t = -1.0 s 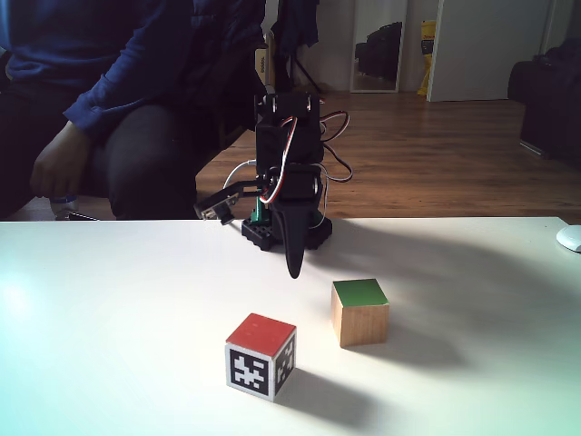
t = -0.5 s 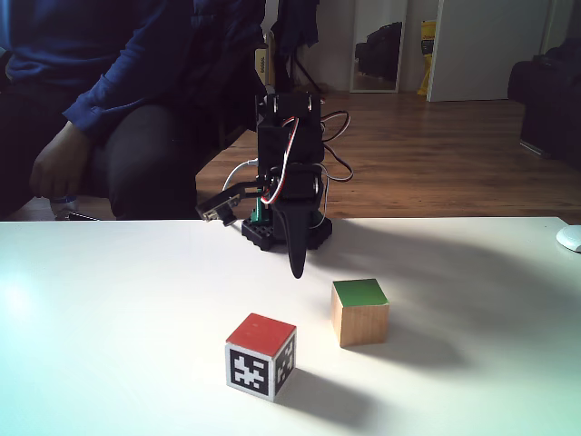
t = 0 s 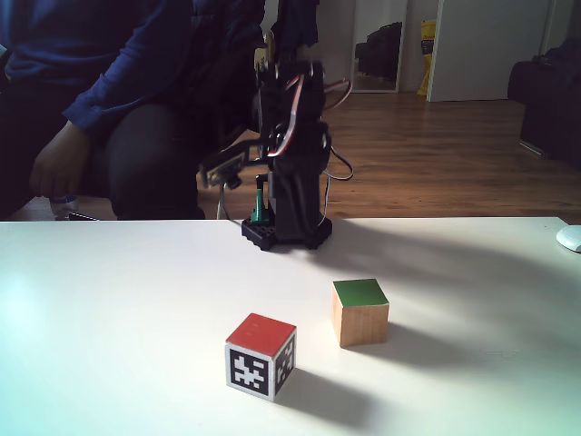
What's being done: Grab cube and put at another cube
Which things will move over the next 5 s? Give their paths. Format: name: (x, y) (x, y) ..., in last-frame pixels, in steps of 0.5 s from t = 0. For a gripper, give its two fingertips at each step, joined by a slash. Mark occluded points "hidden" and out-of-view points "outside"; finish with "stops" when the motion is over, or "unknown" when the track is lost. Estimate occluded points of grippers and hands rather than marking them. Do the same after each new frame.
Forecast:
wooden cube with green top: (360, 312) (360, 312) (360, 312) (359, 313) (359, 313) (359, 313) (355, 262) (314, 277) (277, 297) (260, 308) (261, 309)
gripper: (307, 245)/(310, 239) (327, 232)/(339, 235) (350, 255)/(366, 288) (351, 279)/(370, 321) (349, 300)/(365, 341) (350, 308)/(359, 334) (349, 265)/(356, 280) (320, 272)/(316, 290) (280, 297)/(266, 321) (266, 304)/(249, 328) (278, 301)/(254, 350)

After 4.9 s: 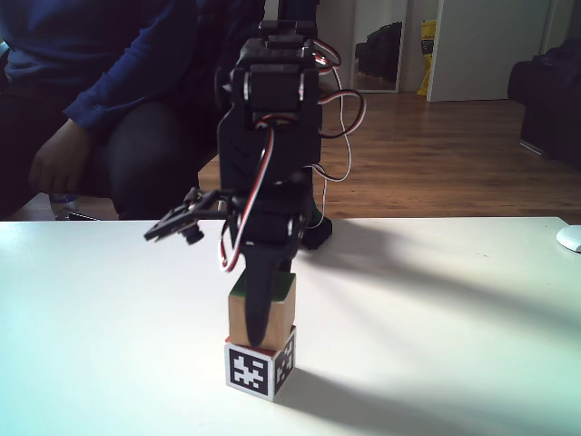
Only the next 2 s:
gripper: (277, 304)/(255, 350) (298, 240)/(277, 279) (321, 166)/(331, 131) (322, 276)/(323, 275) (325, 279)/(325, 279)

